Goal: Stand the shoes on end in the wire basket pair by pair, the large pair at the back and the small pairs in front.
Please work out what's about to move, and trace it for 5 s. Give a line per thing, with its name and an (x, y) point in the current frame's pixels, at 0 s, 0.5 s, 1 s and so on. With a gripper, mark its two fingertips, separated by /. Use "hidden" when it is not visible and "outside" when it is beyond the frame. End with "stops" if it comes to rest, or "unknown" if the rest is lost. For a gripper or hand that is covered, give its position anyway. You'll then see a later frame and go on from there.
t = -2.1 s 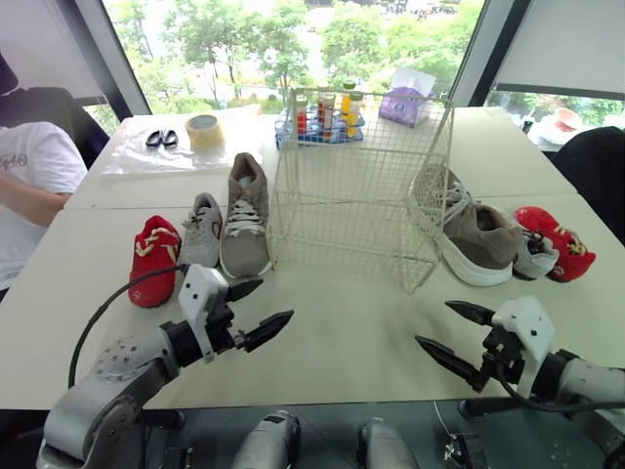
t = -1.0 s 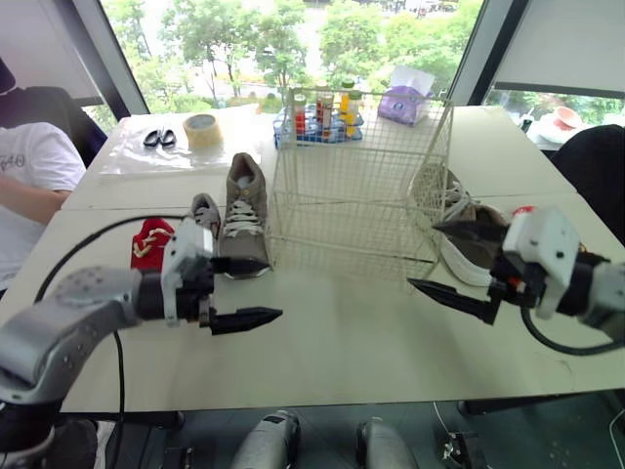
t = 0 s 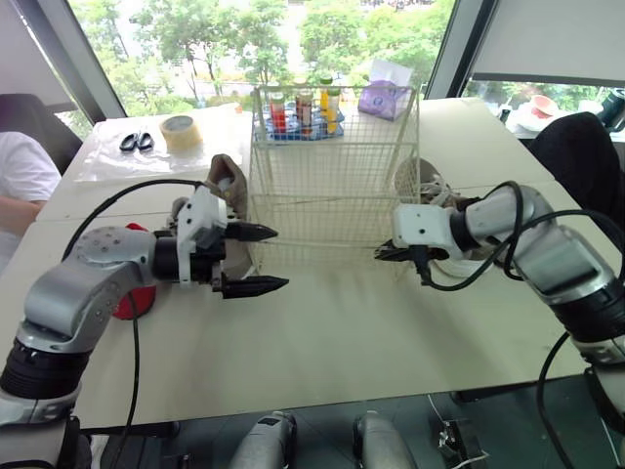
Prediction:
white wire basket: (333, 179) (319, 180) (312, 181) (327, 184) stops
large taupe sneaker: (444, 218) (440, 216) (439, 215) (455, 220) (451, 218) (443, 216) (467, 139) (422, 96) (333, 106) (330, 100) (329, 89)
large taupe sneaker: (228, 219) (220, 221) (215, 223) (228, 219) (224, 220) stops
left gripper: (278, 234)/(289, 280) (274, 223)/(287, 270) (274, 218)/(288, 264) (290, 218)/(302, 264) (304, 224)/(313, 271) (304, 225)/(314, 272) (296, 193)/(310, 234) (276, 141)/(290, 168) (255, 103)/(267, 116) (254, 112)/(263, 122) (253, 116)/(262, 123)
right gripper: (376, 249)/(374, 257) (373, 248)/(372, 255) (374, 223)/(369, 242) (425, 139)/(404, 189) (492, 220)/(470, 230) (472, 224)/(462, 234) (499, 172)/(498, 190) (480, 126)/(479, 153) (430, 108)/(423, 138) (453, 94)/(429, 131) (457, 76)/(423, 112)

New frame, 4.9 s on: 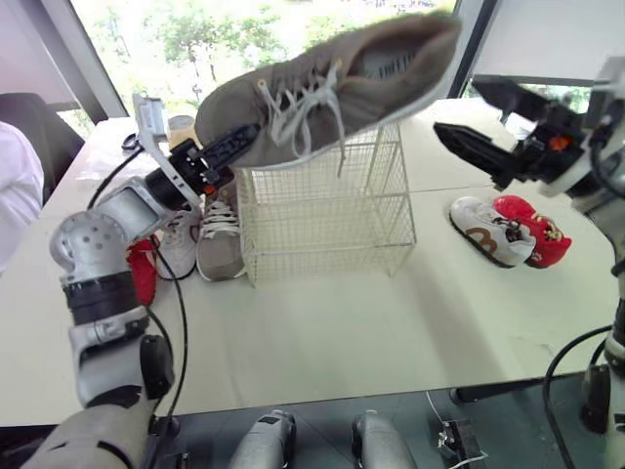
large taupe sneaker: (328, 95) (332, 66) (317, 61) (303, 66) (341, 29) (351, 67) (349, 98) (346, 115) stops
large taupe sneaker: (221, 220) (221, 220) (221, 220) (221, 220) (216, 220) (216, 220) (216, 220) (217, 220) (220, 219) (221, 219) (204, 197)
left gripper: (252, 118)/(261, 127) (260, 109)/(267, 109) (252, 113)/(258, 111) (267, 137)/(274, 139) (258, 160)/(274, 158) (256, 164)/(276, 165) (258, 163)/(279, 164) (248, 163)/(269, 168) (222, 164)/(238, 179) (220, 185)/(230, 197) (203, 181)/(209, 188)
right gripper: (472, 82)/(434, 126) (398, 53)/(379, 58) (383, 29)/(374, 26) (368, 9)/(358, 8) (400, 0)/(393, 0) (387, 17)/(374, 41) (394, 35)/(371, 80) (404, 45)/(373, 93) (393, 73)/(361, 129) (396, 72)/(362, 132) (394, 66)/(358, 126)

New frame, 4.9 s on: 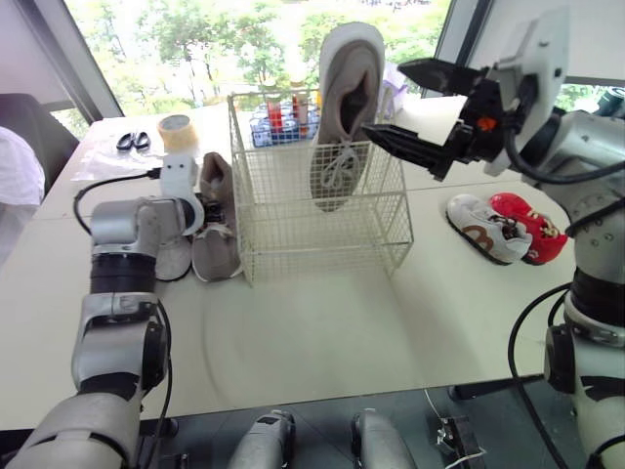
large taupe sneaker: (217, 219) (154, 107) (287, 5) (289, 37) (289, 69) (282, 97) (277, 119) stops
small white sneaker: (488, 230) (493, 231) (486, 229) (489, 230) (491, 231) (491, 231) (491, 231) (490, 231) (490, 231) (451, 204) (402, 170)
small white sneaker: (175, 240) (185, 234) hidden hidden (185, 232) stops
left gripper: (219, 203)/(225, 210) (139, 94)/(148, 102) outside outside (263, 61)/(285, 63) (250, 112)/(280, 126) (251, 170)/(283, 196) (279, 204)/(303, 235) (281, 211)/(306, 243) (285, 194)/(308, 221) (289, 171)/(309, 192)
right gripper: (396, 66)/(360, 127) (384, 66)/(348, 124) (387, 58)/(348, 116) (395, 61)/(355, 120) (406, 67)/(365, 124) (432, 81)/(388, 132) (481, 116)/(436, 155) (524, 201)/(486, 221) (518, 229)/(485, 246) (481, 208)/(455, 228) (437, 178)/(419, 202)

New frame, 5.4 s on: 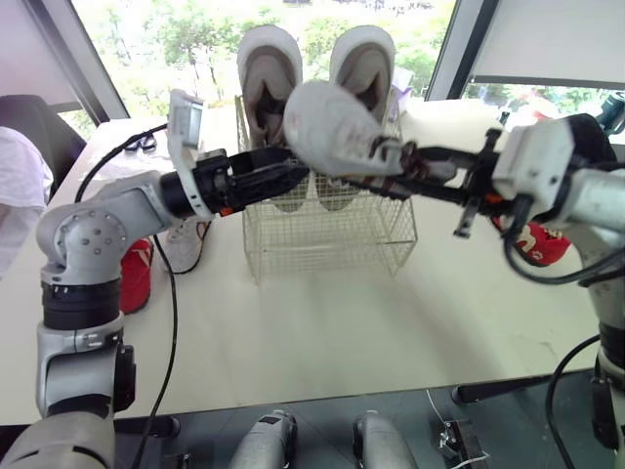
small white sneaker: (363, 143) (348, 169) (331, 184) (319, 154) (328, 122) (343, 123) (359, 132) (365, 165) (366, 182) stops
left gripper: (293, 152)/(311, 169) (292, 164)/(307, 173) (287, 168)/(299, 170) (273, 143)/(281, 143) (282, 122)/(289, 120) (274, 136)/(288, 138) (263, 159)/(286, 167) (264, 167)/(289, 177) (265, 170)/(292, 183) (184, 180)/(222, 187) (185, 205)/(203, 210)
right gripper: (402, 153)/(391, 182) (385, 172)/(379, 202) (384, 180)/(379, 215) (428, 141)/(411, 185) (381, 108)/(368, 115) (377, 102)/(365, 111) (383, 102)/(372, 123) (390, 134)/(382, 160) (392, 144)/(382, 189) (410, 103)/(394, 170) (410, 95)/(390, 166)

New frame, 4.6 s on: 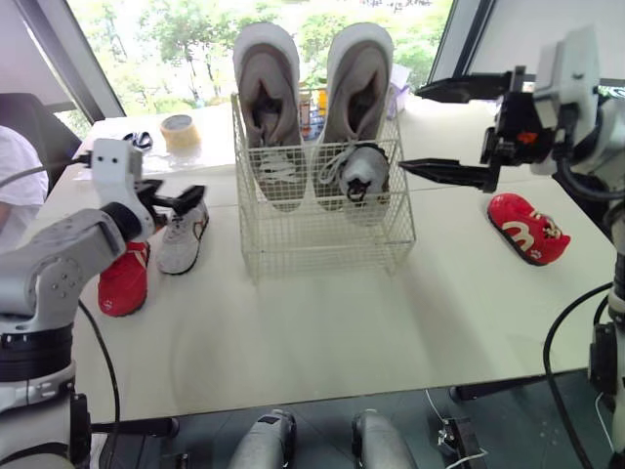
white wire basket: (322, 182) (328, 182) (333, 182) (334, 182) (334, 182) (336, 182) (338, 182) (332, 185) (314, 195) (308, 201) (316, 202)
large taupe sneaker: (353, 115) (360, 115) (367, 114) (368, 114) (368, 114) (371, 115) (375, 116) (370, 119) (351, 127) (347, 131) (357, 132)
large taupe sneaker: (270, 115) (278, 114) (283, 113) (285, 112) (285, 112) (288, 112) (292, 112) (286, 116) (264, 127) (258, 132) (269, 130)
small white sneaker: (365, 184) (370, 184) (375, 184) (376, 184) (376, 184) (378, 184) (380, 184) (375, 187) (359, 197) (354, 204) (361, 206)
small white sneaker: (183, 234) (188, 231) (203, 194) (203, 108) (246, 97) (269, 111) (285, 127) (290, 149) (279, 178) (273, 195) (274, 193)
small red sneaker: (527, 229) (534, 232) (538, 235) (539, 235) (539, 235) (541, 237) (544, 238) (540, 237) (527, 230) (524, 228) (533, 232)
small red sneaker: (124, 269) (129, 266) (132, 263) hidden (133, 262) (136, 261) (139, 259) (137, 262) (125, 273) (124, 276) (131, 270)
left gripper: (164, 182)/(205, 188) (190, 210)/(203, 216) (202, 184)/(208, 191) (181, 100)/(199, 101) (223, 105)/(245, 104) (251, 125)/(270, 124) (271, 141)/(285, 142) (275, 156)/(294, 163) (258, 167)/(293, 188) (240, 165)/(287, 188) (230, 145)/(283, 159)
right gripper: (414, 93)/(397, 164) (408, 95)/(389, 167) (410, 94)/(387, 165) (401, 93)/(378, 162) (388, 90)/(370, 159) (388, 93)/(369, 161) (391, 97)/(370, 164) (394, 99)/(372, 165) (397, 96)/(374, 163) (398, 95)/(373, 162) (395, 97)/(368, 163)

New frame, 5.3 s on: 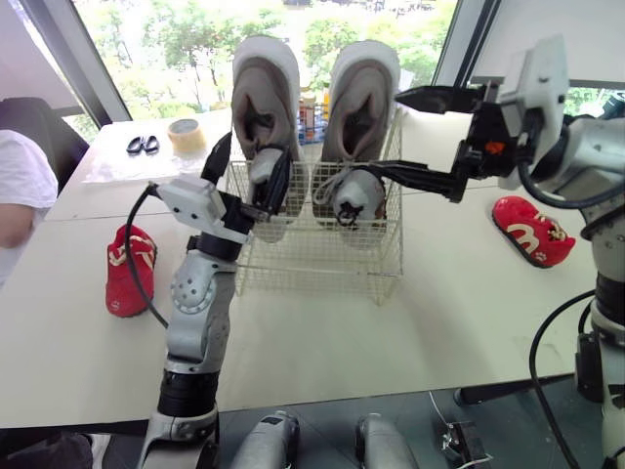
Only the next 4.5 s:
small red sneaker: (533, 232) (536, 233) (532, 231) (529, 230) (523, 229) (515, 196) (473, 136) (395, 124) (362, 143) (329, 161)
left gripper: (231, 132)/(288, 148) (234, 169)/(273, 198) (260, 197)/(287, 234) (280, 215)/(301, 257) (281, 211)/(304, 253) (280, 196)/(304, 234) (281, 173)/(299, 205) (281, 156)/(294, 179) (279, 159)/(292, 171) (278, 161)/(290, 164)
right gripper: (394, 98)/(367, 164) (455, 89)/(417, 141) (528, 165)/(487, 189) (568, 228)/(529, 234) (552, 234)/(530, 239) (547, 200)/(542, 205) (526, 134)/(522, 142) (472, 107)/(466, 122) (459, 100)/(450, 128) (446, 93)/(433, 135)

